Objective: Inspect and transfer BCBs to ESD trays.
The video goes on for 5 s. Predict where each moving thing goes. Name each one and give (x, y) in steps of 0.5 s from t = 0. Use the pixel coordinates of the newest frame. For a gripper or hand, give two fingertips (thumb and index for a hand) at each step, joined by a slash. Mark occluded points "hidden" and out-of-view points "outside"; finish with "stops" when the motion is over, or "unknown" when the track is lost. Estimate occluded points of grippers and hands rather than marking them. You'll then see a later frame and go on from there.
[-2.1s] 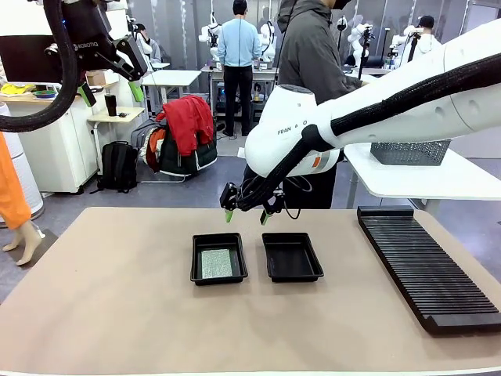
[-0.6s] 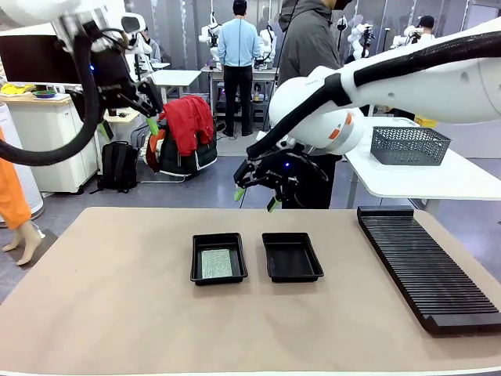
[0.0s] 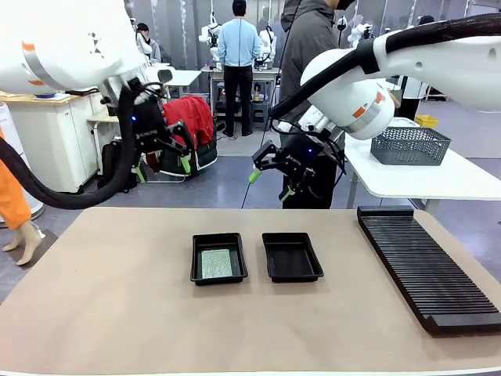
hand on the left: (398, 102)/(395, 110) outside outside outside outside outside outside (309, 183)/(306, 187) (305, 181)/(301, 187) (299, 180)/(295, 186) outside
robot's left gripper: (186, 169)/(146, 177) (205, 191)/(167, 199) (213, 213)/(177, 221) (216, 235)/(181, 242) (212, 251)/(178, 255) (206, 258)/(173, 261) (207, 255)/(175, 258) (208, 254)/(176, 258) (206, 256)/(178, 259) (200, 261)/(181, 263) (197, 261)/(188, 262)
robot's right gripper: (279, 198)/(251, 182) (288, 198)/(263, 179) (298, 202)/(273, 183) stops

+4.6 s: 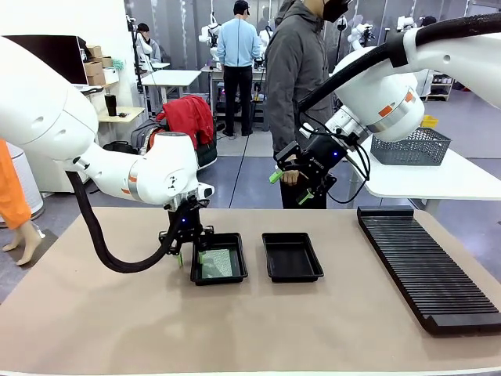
black ESD tray: (218, 258) (218, 258) (216, 258) (209, 256) (195, 251) (162, 254) (124, 259) (106, 265) (89, 270) stops
pale green circuit board: (216, 264) (216, 264) (214, 264) (206, 261) (194, 257) (164, 261) (128, 266) (112, 272) (95, 277) stops
robot's left gripper: (200, 261)/(182, 263) (195, 261)/(189, 262) (193, 261)/(192, 261) (191, 259)/(190, 259) (176, 250)/(175, 250) (144, 248)/(143, 248) (104, 259)/(103, 260) (79, 269)/(78, 270) (70, 271)/(69, 272) (71, 272)/(70, 273) (77, 270)/(62, 274)

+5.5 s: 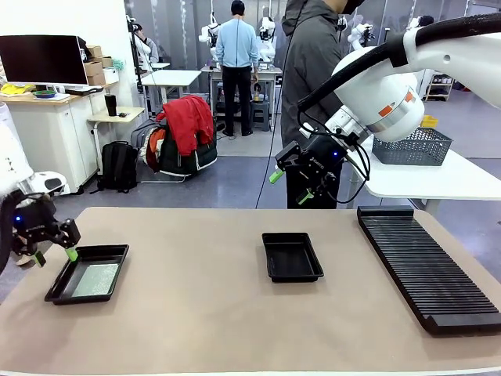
robot's left gripper: (75, 259)/(43, 265) (67, 231)/(27, 234) (61, 209)/(20, 209) stops

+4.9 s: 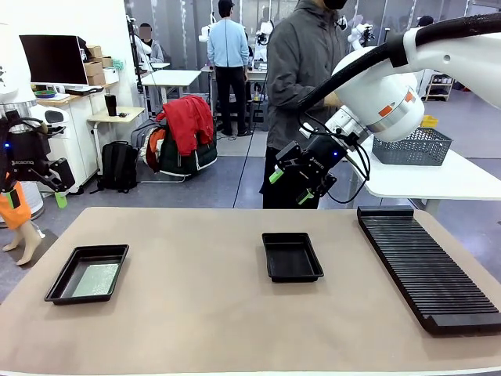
dark green circuit board: hidden hidden (406, 179) (414, 234) (415, 240) stops
hand on the left: (344, 98)/(344, 106) (313, 133)/(311, 141) (282, 167)/(279, 173) (264, 188)/(261, 192) (262, 191)/(260, 195) (258, 196)/(256, 200) (272, 198)/(270, 204) (271, 201)/(267, 206) (305, 179)/(301, 183) (330, 179)/(326, 184) (343, 187)/(338, 192)
hand on the right: outside outside (411, 166)/(416, 171) (415, 210)/(419, 216) (417, 191)/(425, 198) (378, 175)/(385, 181) outside (321, 154)/(319, 160) outside outside outside
robot's right gripper: (297, 201)/(272, 182) (297, 201)/(272, 182) (297, 201)/(272, 182) (297, 201)/(272, 182) (297, 201)/(272, 182) (297, 201)/(272, 182) (315, 194)/(290, 177) (382, 171)/(361, 163) (422, 141)/(419, 152) (451, 136)/(467, 154) (466, 139)/(493, 156)

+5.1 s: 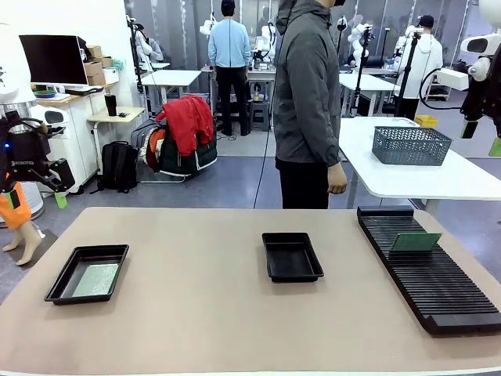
hand on the left: (346, 188)/(341, 193) (344, 186)/(339, 191) (342, 180)/(338, 185) (339, 177)/(335, 182) (334, 175)/(329, 180) (333, 173)/(329, 178) (332, 172)/(327, 177) (333, 172)/(328, 178) (332, 176)/(328, 181) (335, 178)/(331, 183) (339, 181)/(334, 185)
robot's right gripper: (465, 139)/(493, 156) (465, 139)/(492, 156) (460, 143)/(486, 160) (444, 166)/(465, 186) (428, 187)/(447, 208) (418, 204)/(436, 225) (414, 219)/(430, 239) (411, 227)/(427, 246) (410, 228)/(426, 248) (411, 231)/(424, 247) (413, 236)/(420, 245)

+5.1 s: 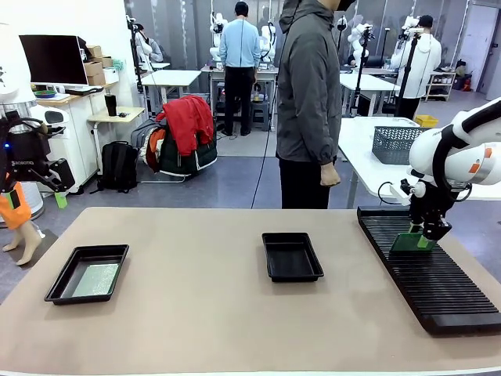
dark green circuit board: (416, 242) (415, 241) (414, 240) (414, 240) (414, 240) (420, 220) (443, 175) (455, 156) (466, 136) (460, 129) (443, 132)
hand on the left: (340, 181)/(335, 186) (340, 184)/(335, 189) (340, 188)/(335, 192) (339, 192)/(335, 196) (341, 193)/(336, 197) (337, 193)/(333, 197) (332, 192)/(327, 197) (336, 189)/(331, 193) (340, 185)/(335, 190) (338, 182)/(333, 186) (332, 178)/(327, 183)
robot's right gripper: (413, 237)/(419, 245) (416, 240)/(416, 240) (416, 240)/(416, 240) (416, 240)/(416, 240) (416, 240)/(416, 240) (423, 220)/(423, 220) (446, 173)/(446, 173) (469, 135)/(469, 135) (475, 127)/(475, 128) (474, 128)/(474, 128) (460, 130)/(460, 131)

